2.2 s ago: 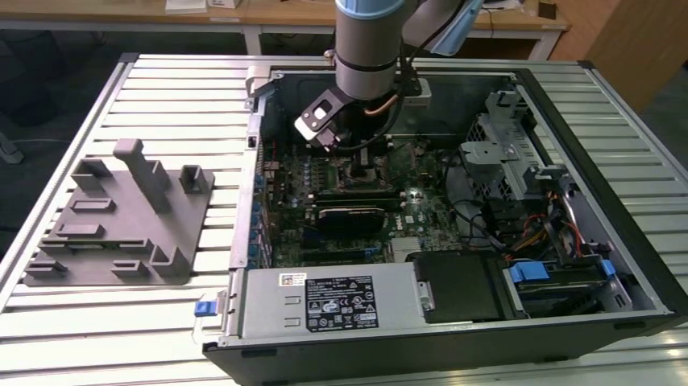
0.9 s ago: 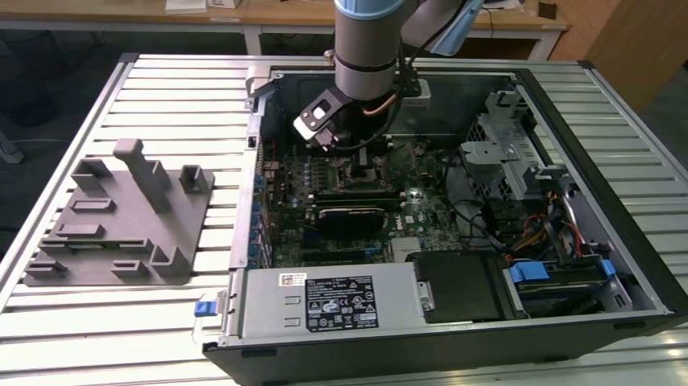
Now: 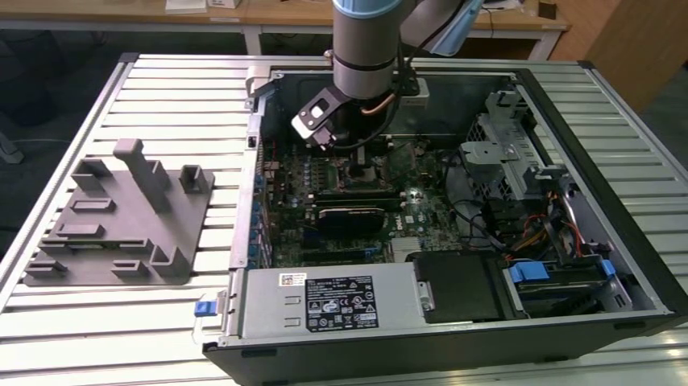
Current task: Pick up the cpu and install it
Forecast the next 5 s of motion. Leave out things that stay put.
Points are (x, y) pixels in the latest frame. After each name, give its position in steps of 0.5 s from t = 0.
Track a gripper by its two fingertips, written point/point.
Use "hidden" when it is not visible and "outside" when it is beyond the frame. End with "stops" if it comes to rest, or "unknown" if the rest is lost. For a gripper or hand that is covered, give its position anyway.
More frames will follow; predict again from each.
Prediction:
gripper: (355, 173)/(355, 173) (356, 171)/(356, 170) (356, 166)/(356, 165) (357, 162)/(357, 162) (362, 161)/(362, 161) (363, 157)/(363, 156) (363, 157)/(363, 156) (363, 157)/(363, 156) (363, 156)/(363, 156) (364, 152)/(364, 152) (365, 147)/(364, 147)

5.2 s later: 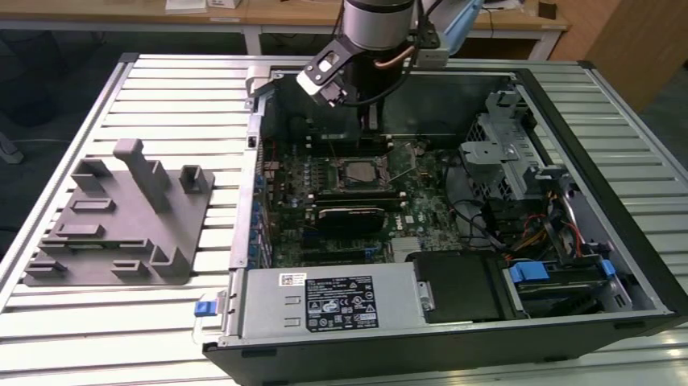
gripper: (365, 146)/(365, 145) (365, 142)/(365, 142) (366, 138)/(366, 138) (366, 134)/(366, 134) (367, 129)/(367, 128) (367, 126)/(367, 125) (368, 125)/(368, 125) (375, 125)/(375, 125) (386, 125)/(386, 125) (397, 125)/(397, 125) (408, 125)/(408, 125)

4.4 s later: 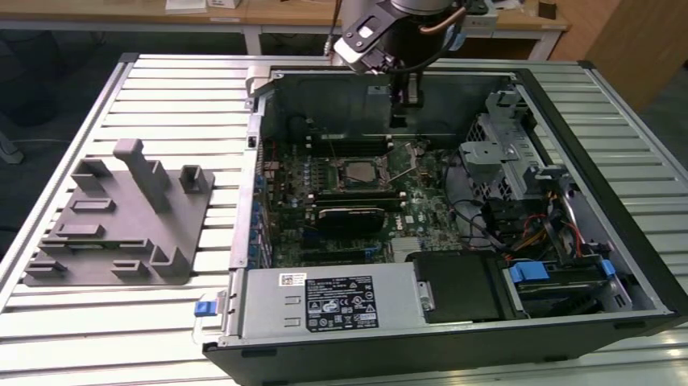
gripper: (395, 125)/(395, 125) (406, 125)/(406, 125) (413, 126)/(413, 125) (417, 129)/(417, 128) (422, 132)/(422, 132) (425, 136)/(425, 135) (425, 139)/(425, 139) (426, 142)/(426, 142) (428, 144)/(428, 144) stops

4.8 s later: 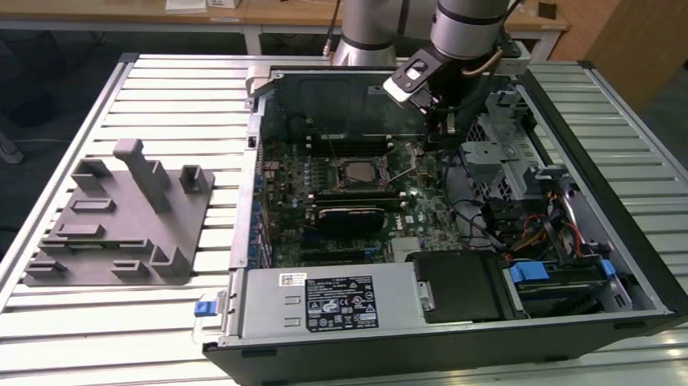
metal socket lever: (404, 170) (404, 170) (404, 170) (404, 170) (404, 170) (404, 170) (400, 169) (390, 166) (381, 162) (378, 162) (373, 161)
gripper: (428, 148)/(428, 148) (428, 151)/(427, 151) (427, 154)/(426, 154) (426, 156)/(426, 156) (425, 156)/(425, 156) (422, 157)/(422, 156) (416, 157)/(416, 156) (408, 157)/(408, 156) (399, 157)/(399, 157) (388, 157)/(388, 157) (378, 157)/(378, 157)

